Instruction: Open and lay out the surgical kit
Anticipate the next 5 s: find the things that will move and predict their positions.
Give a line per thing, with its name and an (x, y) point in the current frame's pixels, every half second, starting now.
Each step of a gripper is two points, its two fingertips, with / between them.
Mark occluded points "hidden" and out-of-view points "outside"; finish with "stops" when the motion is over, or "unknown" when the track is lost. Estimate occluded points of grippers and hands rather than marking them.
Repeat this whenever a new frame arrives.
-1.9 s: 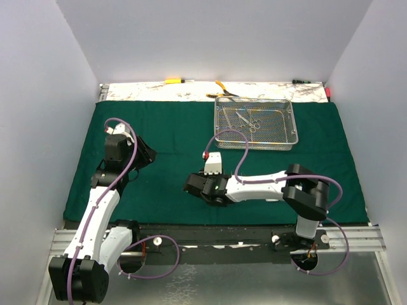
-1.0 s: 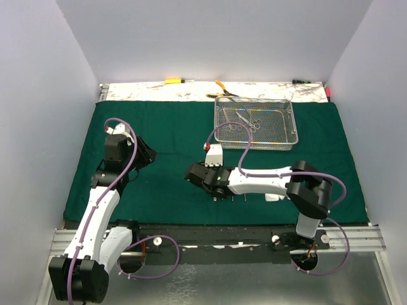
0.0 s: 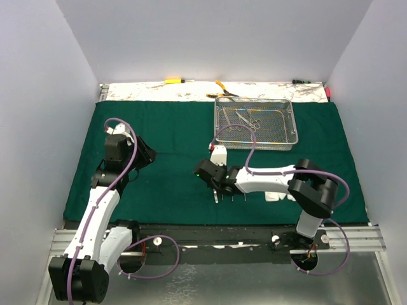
steel tweezers: (214, 189) (210, 185) (207, 182) (206, 181) (205, 181) (212, 182) stops
robot's left gripper: (148, 156)/(156, 152) (149, 156)/(157, 152) (183, 167)/(190, 166) (202, 180)/(209, 180) (207, 181)/(207, 181) (210, 183)/(210, 183) (216, 183)/(216, 183) (212, 184)/(212, 184) (209, 184)/(214, 184) (205, 171)/(213, 171) (179, 141)/(187, 140)
robot's right gripper: (212, 178)/(212, 178) (210, 173)/(210, 173) (206, 171)/(206, 171) (204, 170)/(204, 170) (203, 170)/(206, 171) (224, 166)/(229, 168) (242, 173)/(248, 176) (244, 175)/(250, 178) (245, 175)/(250, 178) (250, 169)/(259, 173) (244, 112)/(255, 115)

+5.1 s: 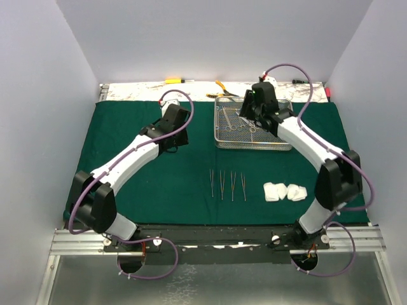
steel surgical scissors: (228, 121) (228, 121) (228, 121) (228, 121) (228, 120) (232, 112) (219, 118) (201, 149) (193, 174) (193, 179) (193, 183)
robot's left gripper: (176, 140)/(184, 139) (174, 143)/(181, 142) (165, 147)/(171, 146) (158, 152)/(163, 151) (144, 156)/(149, 154) (135, 158)/(141, 155) (134, 161)/(140, 157) (133, 170)/(139, 166) stops
robot's right gripper: (240, 110)/(251, 112) (223, 112)/(228, 111) (226, 122)/(230, 122) (226, 123)/(229, 123) (228, 123)/(228, 123) (234, 121)/(234, 121) (227, 112)/(227, 112) (197, 158)/(197, 158) (194, 176)/(194, 176) (193, 188)/(193, 188) (185, 168)/(195, 170)

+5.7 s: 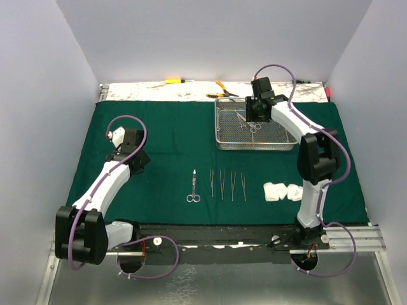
steel ring-handled forceps: (253, 119) (253, 119) (253, 119) (255, 116) (258, 111) (251, 115) (240, 127) stops
robot's left gripper: (137, 165)/(143, 160) (139, 161)/(145, 157) (140, 157)/(146, 153) (141, 155)/(147, 152) (140, 155)/(147, 151) (137, 145)/(143, 141) (134, 154)/(141, 150) (138, 157)/(145, 153) (140, 159)/(147, 155) stops
robot's right gripper: (247, 120)/(254, 120) (247, 116)/(253, 115) (251, 117)/(255, 116) (252, 118)/(252, 118) (255, 113)/(255, 113) (258, 102)/(258, 102) (245, 113)/(249, 113) (237, 126)/(242, 125) (233, 125)/(237, 123) stops

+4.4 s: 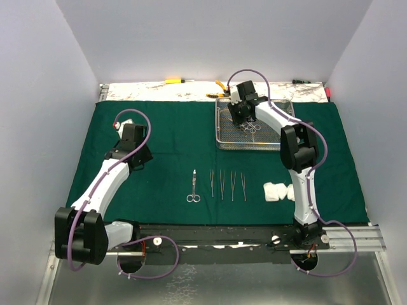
steel ring-handled forceps: (240, 126) (241, 125) (239, 117) (223, 114) (183, 157) (176, 183) (176, 187) stops
robot's left gripper: (140, 159)/(147, 156) (141, 160)/(148, 156) (142, 155)/(148, 152) (141, 152)/(148, 148) (135, 153)/(142, 150) (130, 161)/(137, 157) (130, 161)/(137, 157) (131, 161)/(138, 157) (132, 162)/(139, 157) (132, 161)/(140, 156) (130, 161)/(143, 154)
robot's right gripper: (233, 124)/(236, 122) (234, 124)/(234, 124) (236, 114)/(236, 114) (218, 99)/(218, 99) (184, 147)/(184, 147) (177, 175)/(177, 175) (177, 180)/(177, 180) (170, 178)/(176, 179) (185, 148)/(194, 148) (240, 112)/(249, 111) (243, 115)/(249, 112)

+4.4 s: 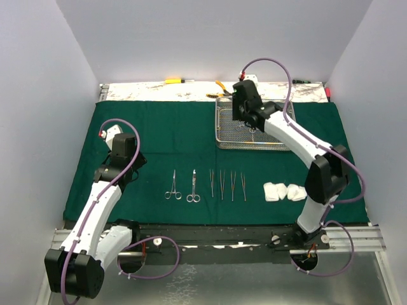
steel surgical scissors: (249, 123) (249, 123) (249, 123) (248, 122) (247, 123) (249, 123) (251, 110) (233, 113) (190, 143) (163, 169) (156, 180)
small thin steel clamp: (240, 121) (240, 121) (240, 121) (239, 121) (237, 119) (231, 119) (231, 119) (231, 119) hidden (231, 119) (231, 119)
robot's left gripper: (132, 161)/(140, 157) (130, 161)/(143, 154) (130, 162)/(143, 155) (130, 163)/(144, 155) (130, 163)/(144, 155) (130, 163)/(144, 155) (130, 162)/(143, 155) (128, 160)/(141, 152) (117, 153)/(130, 145) (108, 158)/(121, 149) (107, 161)/(121, 152)
robot's right gripper: (237, 113)/(246, 113) (241, 115)/(248, 112) (243, 121)/(249, 118) (244, 122)/(247, 121) (245, 123)/(245, 122) (247, 122)/(247, 122) (248, 106)/(248, 106) (232, 104)/(232, 104) (187, 143)/(187, 143) (160, 173)/(160, 173) (157, 177)/(157, 177)

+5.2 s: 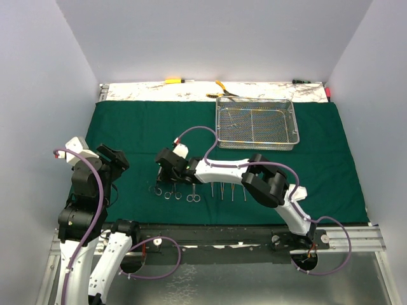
robot's left gripper: (107, 162)/(121, 152) (106, 162)/(120, 152) (106, 162)/(120, 152) (117, 157)/(131, 149) (123, 149)/(137, 142) stops
robot's right gripper: (159, 179)/(159, 179) (154, 181)/(158, 182) (153, 164)/(161, 165) (217, 109)/(226, 111) (227, 121)/(233, 120) (231, 120)/(236, 119) (232, 120)/(233, 120) (232, 121)/(232, 121) (238, 119)/(238, 119) (239, 106)/(240, 106) (237, 121)/(244, 121)

